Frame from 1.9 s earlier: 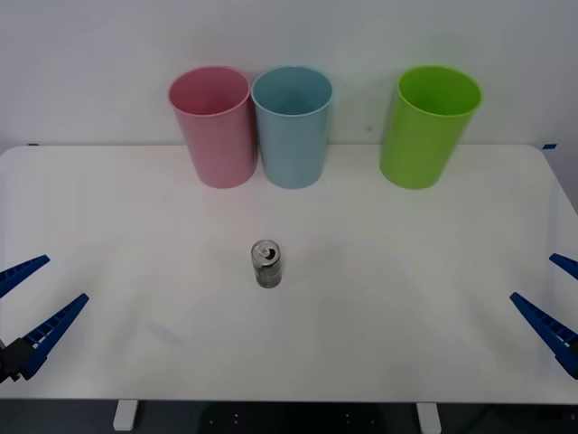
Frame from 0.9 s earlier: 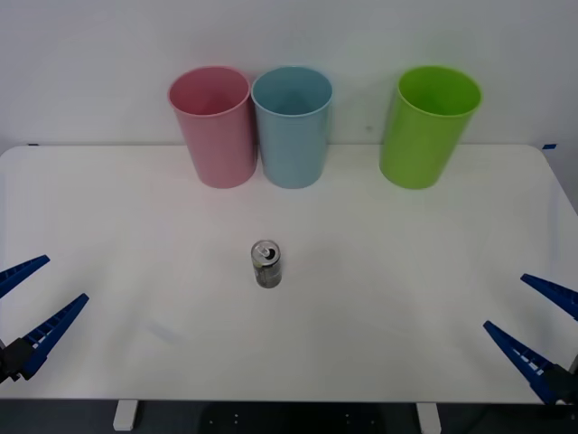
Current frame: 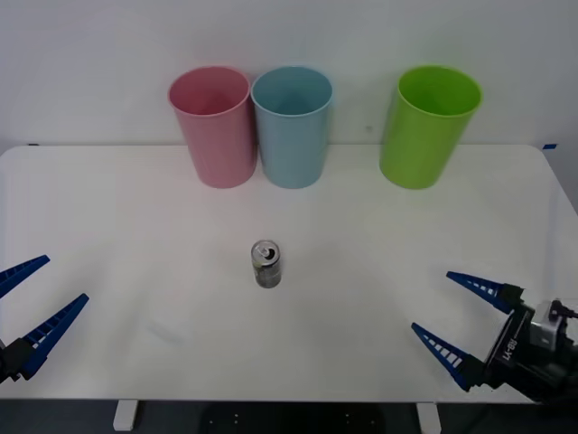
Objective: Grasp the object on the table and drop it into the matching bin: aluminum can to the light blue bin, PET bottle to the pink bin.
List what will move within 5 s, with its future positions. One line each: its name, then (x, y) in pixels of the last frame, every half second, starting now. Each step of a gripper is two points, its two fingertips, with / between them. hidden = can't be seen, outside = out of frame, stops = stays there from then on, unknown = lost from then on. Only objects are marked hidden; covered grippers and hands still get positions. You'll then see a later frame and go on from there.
aluminum can: (266, 264) (266, 264) (266, 264) (266, 264) (266, 264) (266, 264) (266, 264) (267, 264) (272, 259) (282, 252) (309, 238)
robot's right gripper: (421, 324)/(453, 277) (368, 315)/(399, 271) (330, 309)/(364, 268) (291, 296)/(329, 258) (269, 289)/(307, 253) (251, 281)/(290, 247) (248, 273)/(286, 242) (249, 272)/(284, 244) (264, 259)/(269, 255) (271, 251)/(273, 249) (298, 239)/(300, 237)

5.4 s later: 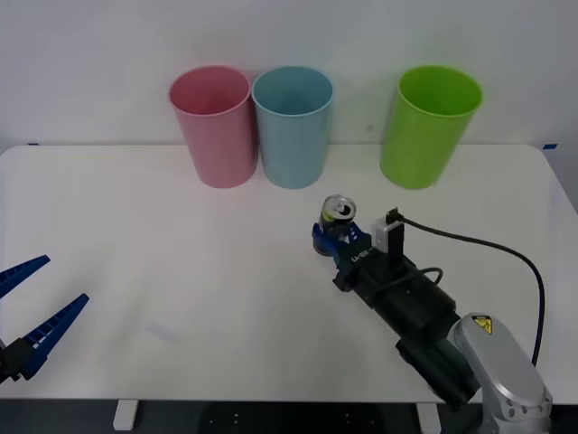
aluminum can: (334, 225) (343, 182) (334, 127) (326, 81) (313, 58) (303, 51) (297, 49) hidden hidden hidden hidden
robot's right gripper: (321, 221)/(323, 220) (330, 178)/(333, 177) (319, 119)/(322, 118) (313, 77)/(315, 76) (303, 51)/(305, 50) (287, 47)/(289, 46) (286, 47)/(289, 46) (268, 51)/(309, 40) (262, 54)/(310, 39) (283, 62)/(329, 45) (313, 97)/(357, 71)

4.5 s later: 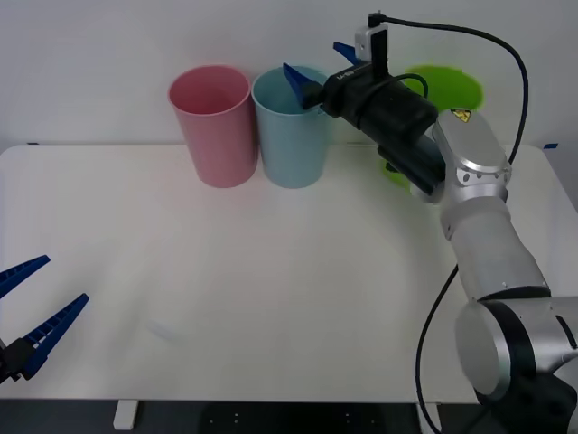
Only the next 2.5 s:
robot's right gripper: (285, 64)/(331, 46) (315, 100)/(359, 74) (355, 163)/(395, 129) (397, 222)/(436, 179) (440, 270)/(476, 219) (477, 296)/(517, 245)

